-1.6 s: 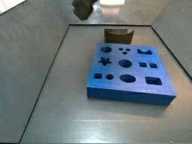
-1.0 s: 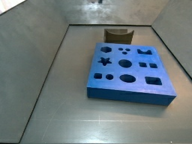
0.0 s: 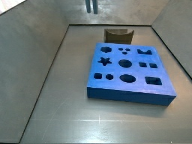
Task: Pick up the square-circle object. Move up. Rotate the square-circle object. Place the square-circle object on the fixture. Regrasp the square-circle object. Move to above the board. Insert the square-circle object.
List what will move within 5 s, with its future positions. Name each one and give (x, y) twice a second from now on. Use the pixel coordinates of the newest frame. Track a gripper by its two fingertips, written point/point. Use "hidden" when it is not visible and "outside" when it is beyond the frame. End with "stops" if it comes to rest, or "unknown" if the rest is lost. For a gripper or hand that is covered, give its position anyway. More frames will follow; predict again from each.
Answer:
grey-blue two-pronged square-circle peg: (91, 0) (90, 1) (88, 3) (87, 4) (86, 4) (85, 5) (84, 9) (84, 18) (85, 25) (85, 28) (85, 27)
gripper: outside outside outside outside outside outside outside (80, 8)/(89, 8) (81, 18)/(90, 18) (81, 18)/(90, 18) (77, 18)/(94, 18)

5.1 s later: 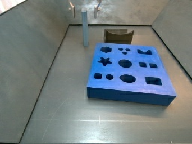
gripper: (76, 18)/(95, 18) (75, 4)/(95, 4) (74, 3)/(94, 1) (75, 4)/(93, 1) (78, 5)/(90, 0) (81, 6)/outside (84, 6)/outside (88, 5)/(81, 0) (92, 5)/(78, 1) (94, 4)/(75, 1) (95, 3)/(74, 2)

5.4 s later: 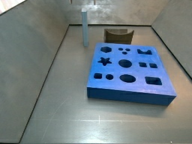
grey-blue two-pronged square-circle peg: (85, 27) (84, 28) (84, 22) (85, 11) (85, 1) (85, 0) hidden hidden (86, 0) (90, 3) (96, 11)
gripper: (94, 5)/(74, 5) (94, 18)/(75, 17) (90, 16)/(81, 16) (90, 2)/(81, 2) outside outside outside outside outside outside outside

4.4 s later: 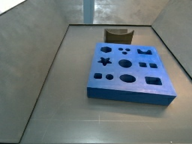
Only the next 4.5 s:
grey-blue two-pronged square-circle peg: (88, 1) (94, 9) (100, 18) (106, 24) (106, 29) (106, 35) (107, 43) (105, 49) (104, 51) (105, 59)
gripper: outside outside outside (120, 12)/(107, 10) (117, 19)/(107, 15) (116, 33)/(111, 27) (116, 39)/(114, 32) (112, 46)/(111, 38) (111, 49)/(110, 40) (112, 55)/(112, 47)

